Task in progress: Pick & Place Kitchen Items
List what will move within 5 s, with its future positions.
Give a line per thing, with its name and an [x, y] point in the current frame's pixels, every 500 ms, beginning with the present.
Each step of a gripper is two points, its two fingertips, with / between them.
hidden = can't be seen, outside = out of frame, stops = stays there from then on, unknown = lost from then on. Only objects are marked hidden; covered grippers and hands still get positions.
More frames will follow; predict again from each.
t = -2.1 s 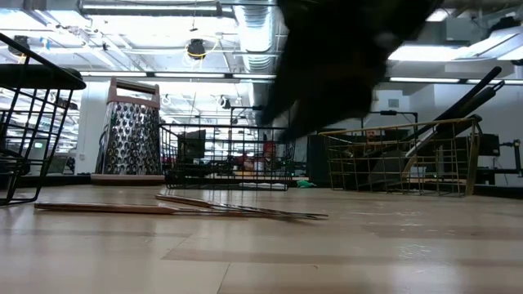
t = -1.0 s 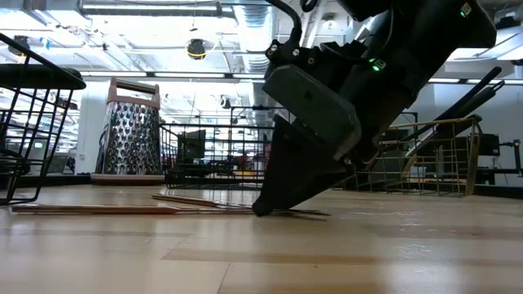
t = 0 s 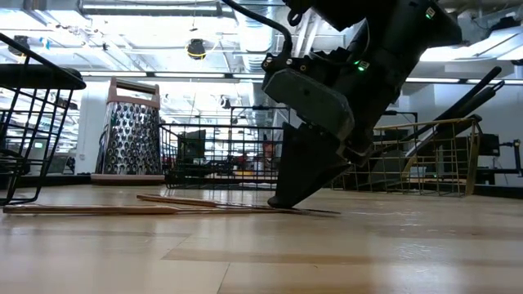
copper-coloured knife: [238, 206] [243, 206] [243, 206] [243, 206] [243, 206] [243, 206] [243, 206] [243, 206] [251, 205] [268, 203] [268, 203]
robot's left gripper: outside outside outside outside [215, 66]/[201, 47] [215, 142]/[197, 130] [202, 173]/[176, 168] [196, 199]/[170, 196] [218, 199]/[204, 201] [231, 193]/[223, 195] [234, 192]/[226, 195]
robot's right gripper: [290, 215]/[291, 215] [291, 204]/[291, 204] [282, 191]/[282, 191] [267, 149]/[267, 149] outside outside outside outside outside outside [337, 47]/[337, 47]

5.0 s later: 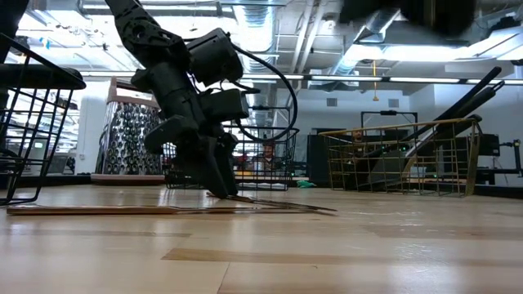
robot's left gripper: [234, 192]/[225, 195] [233, 192]/[225, 194] [233, 192]/[226, 194] [233, 181]/[226, 181] [238, 125]/[231, 121] [235, 128]/[226, 123] [227, 136]/[218, 131] [223, 140]/[213, 136] [224, 138]/[214, 134] [236, 136]/[222, 132] [216, 166]/[196, 165]
robot's right gripper: [335, 28]/[335, 28] [330, 175]/[330, 175] [344, 208]/[344, 208] [363, 210]/[363, 210] [375, 209]/[375, 209] [336, 147]/[336, 147] [318, 212]/[318, 212] [339, 217]/[339, 217] [359, 193]/[359, 193] [353, 104]/[353, 104] [358, 104]/[358, 104]

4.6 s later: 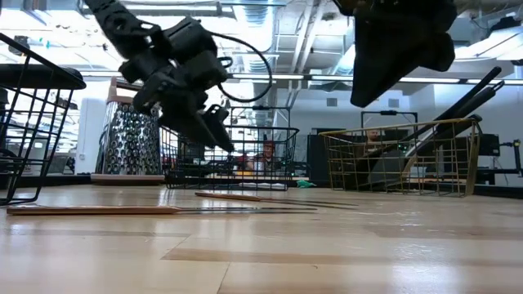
copper-coloured knife: [273, 200] [273, 200] [273, 200] [274, 199] [273, 195] [272, 192] [271, 192] [271, 192] [263, 195] [258, 196] [257, 196]
robot's left gripper: [231, 149]/[215, 145] [216, 169]/[196, 168] [221, 199]/[202, 201] [220, 215]/[214, 216] [217, 208]/[216, 208] [218, 196]/[218, 196] [217, 196]/[217, 196] [217, 196]/[217, 196] [216, 198]/[216, 198] [217, 188]/[216, 188] [207, 163]/[199, 161]
robot's right gripper: [356, 103]/[356, 103] [355, 103]/[355, 103] [353, 102]/[353, 102] [353, 102]/[353, 102] [347, 86]/[347, 86] [340, 58]/[340, 58] [295, 126]/[301, 127] [304, 179]/[309, 176] [318, 194]/[321, 190] [310, 208]/[314, 204] [302, 201]/[308, 199]

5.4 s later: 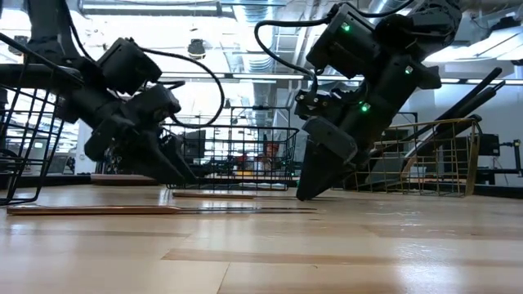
copper-coloured knife: [257, 196] [257, 196] [257, 196] [257, 191] [257, 191] [257, 191] [257, 189] [256, 189] [252, 187] [241, 162] [230, 127]
robot's left gripper: [193, 182]/[182, 183] [189, 210]/[183, 214] [188, 208]/[188, 208] [189, 201]/[189, 201] [189, 201]/[189, 201] [189, 201]/[189, 201] [189, 201]/[188, 201] [190, 200]/[186, 201] [187, 205]/[187, 205] [184, 174]/[184, 174] [178, 135]/[178, 135]
robot's right gripper: [299, 198]/[305, 197] [297, 197]/[304, 196] [286, 162]/[291, 163] [286, 170]/[289, 169] [291, 187]/[291, 184] [297, 205]/[295, 196] [307, 209]/[307, 208] [303, 205]/[303, 205] [290, 192]/[290, 192] [276, 165]/[276, 165] [260, 113]/[260, 113]

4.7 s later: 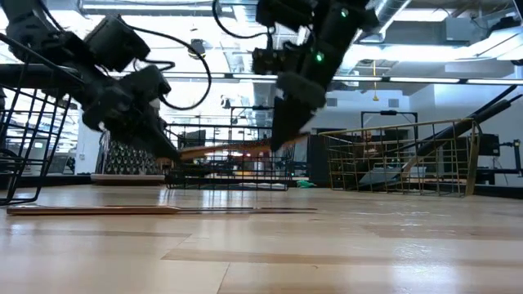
copper-coloured knife: [235, 148] [226, 113] [222, 89] [224, 99] [231, 117] [237, 132] [240, 148] [238, 167] [235, 180] stops
robot's left gripper: [183, 157]/[183, 157] [178, 120]/[178, 120] [185, 96]/[185, 96] [191, 102]/[191, 102] [196, 107]/[199, 106] [196, 92]/[201, 89] [189, 66]/[194, 61] [189, 66]/[194, 61] [190, 64]/[195, 59] [188, 35]/[189, 26] [189, 30]/[189, 18]
robot's right gripper: [270, 145]/[270, 145] [256, 99]/[256, 99] [254, 84]/[254, 84] [252, 92]/[252, 92] [250, 114]/[250, 114] [258, 121]/[258, 121] [263, 133]/[263, 133] [260, 152]/[260, 152] [248, 117]/[254, 120] outside/[278, 13] [180, 85]/[187, 99]

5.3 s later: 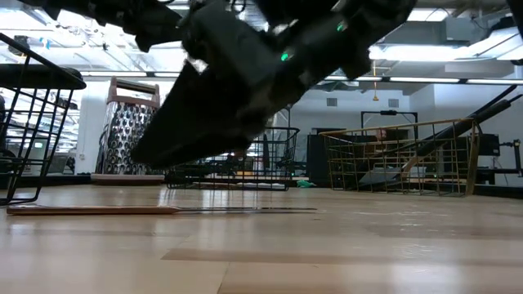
copper-coloured knife: [160, 210] [160, 208] [171, 198] [177, 197] [177, 197] [177, 197] [183, 196] [191, 195] stops
robot's left gripper: [188, 34]/[187, 22] [188, 35]/[187, 24] [187, 36]/[187, 25] [180, 55]/[179, 45] [180, 55]/[179, 45] [180, 56]/[179, 45] [180, 56]/[179, 45] [171, 79]/[170, 70] [140, 137]/[134, 130] [132, 159]/[120, 153] [129, 167]/[117, 161]
robot's right gripper: [142, 157]/[153, 163] [188, 218]/[197, 217] [188, 196]/[197, 198] [201, 194]/[208, 197] [167, 157]/[167, 157] [150, 172]/[150, 172] [153, 190]/[153, 190] [157, 189]/[157, 189] [149, 139]/[149, 139] [181, 44]/[181, 44] [155, 123]/[155, 123]

